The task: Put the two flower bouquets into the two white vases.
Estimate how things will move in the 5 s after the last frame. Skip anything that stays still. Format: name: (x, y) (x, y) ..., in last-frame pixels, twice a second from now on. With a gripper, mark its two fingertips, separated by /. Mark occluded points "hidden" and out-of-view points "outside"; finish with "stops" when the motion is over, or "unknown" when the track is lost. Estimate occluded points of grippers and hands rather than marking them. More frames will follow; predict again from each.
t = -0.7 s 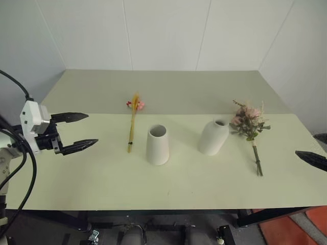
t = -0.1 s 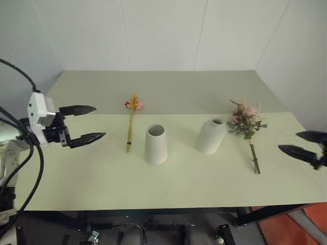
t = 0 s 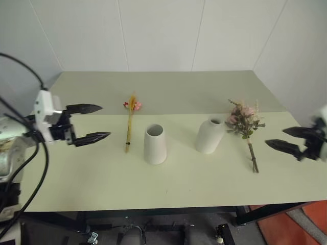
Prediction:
pink rose bouquet with greenery: (249, 127) (249, 127) (249, 127) (249, 126) (252, 112) (276, 46) (274, 40) (268, 39) (243, 63) (222, 83) (224, 83)
left gripper: (103, 108)/(111, 133) (119, 108)/(124, 135) (133, 109)/(135, 137) (134, 108)/(136, 136) (132, 108)/(134, 136) (131, 105)/(134, 133) (127, 104)/(131, 131) (123, 104)/(128, 130) (116, 103)/(125, 126) (95, 88)/(117, 99) (111, 111)/(130, 116)
right gripper: (265, 141)/(282, 131) (255, 137)/(271, 118) (247, 135)/(261, 110) (245, 139)/(256, 121) (253, 127)/(255, 124) (267, 80)/(269, 77) (256, 76)/(259, 74) (244, 77)/(247, 75) (226, 100)/(232, 97) (221, 120)/(244, 112) (220, 137)/(236, 122)

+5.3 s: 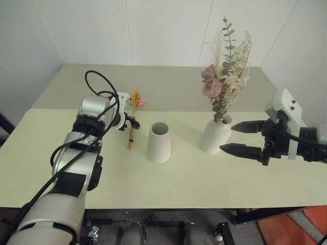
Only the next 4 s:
yellow wheat bouquet with pink flowers: (132, 117) (134, 115) (136, 98) (118, 32) (132, 33) (163, 42) (179, 57) (179, 98) (180, 97)
left gripper: (121, 124)/(138, 127) (132, 128)/(136, 128) (136, 114)/(139, 115) (124, 65)/(125, 66) (140, 64)/(142, 66) (164, 85)/(166, 86) (170, 105)/(172, 106) (155, 111)/(156, 126) (108, 108)/(113, 129)
right gripper: (219, 147)/(230, 128) (221, 150)/(233, 131) (236, 155)/(248, 136) (260, 156)/(273, 133) (249, 158)/(262, 137) (247, 157)/(261, 136) (244, 155)/(258, 134) (244, 155)/(258, 134) (252, 157)/(267, 137)

